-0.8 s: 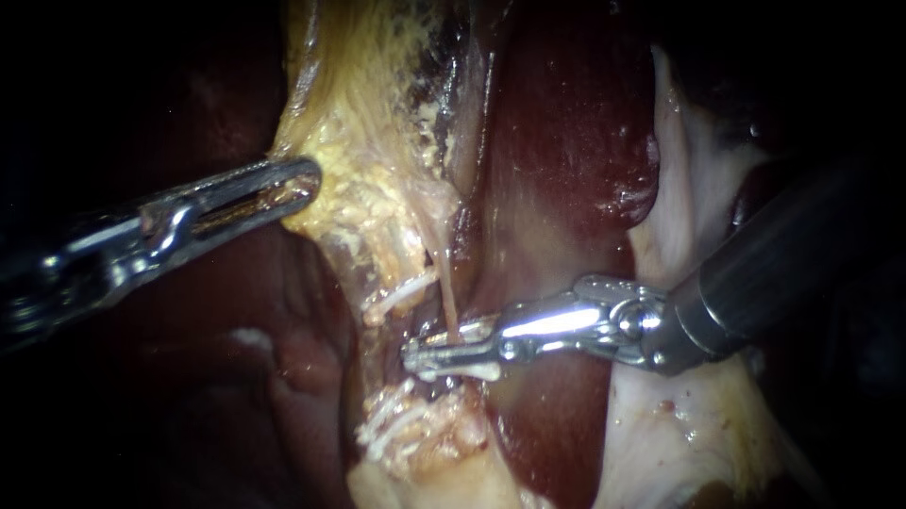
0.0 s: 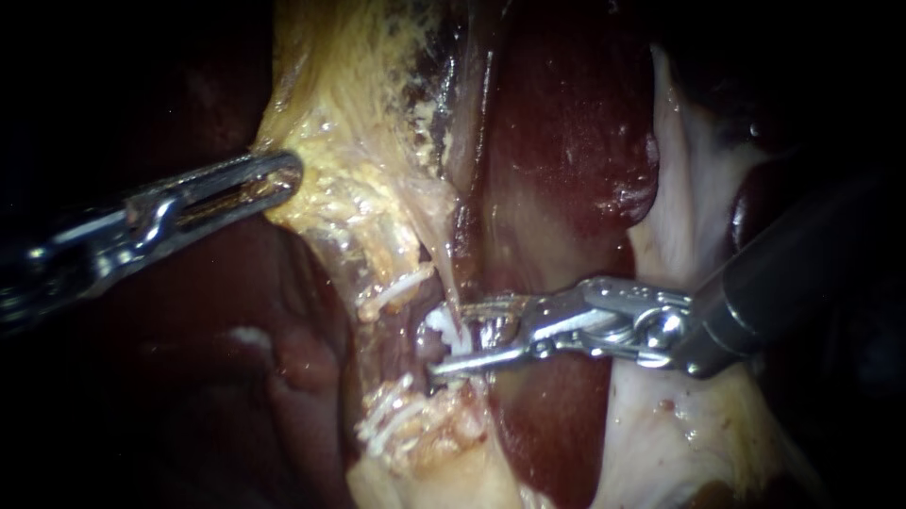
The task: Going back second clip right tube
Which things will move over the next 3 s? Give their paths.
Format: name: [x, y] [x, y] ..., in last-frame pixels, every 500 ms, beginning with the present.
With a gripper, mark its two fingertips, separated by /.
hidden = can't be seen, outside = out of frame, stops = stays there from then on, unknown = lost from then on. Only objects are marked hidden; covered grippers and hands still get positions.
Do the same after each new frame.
white surgical clip: [447, 331] [446, 332] [444, 334] [440, 332] [442, 338] [443, 341] [459, 346]
yellowish gallbladder tissue: [368, 137] [369, 137] [370, 137] [371, 137] [368, 137] [372, 139] [408, 141]
left gripper: [299, 161]/[297, 181] [300, 162]/[298, 181] [301, 162]/[299, 182] [302, 163]/[300, 182] [297, 164]/[296, 184] [303, 165]/[302, 185] [368, 173]/[367, 192]
right gripper: [443, 312]/[430, 373] [432, 312]/[419, 369] [421, 311]/[407, 364] [429, 304]/[411, 351] [495, 286]/[505, 366] [529, 256]/[539, 346] [532, 253]/[542, 345]

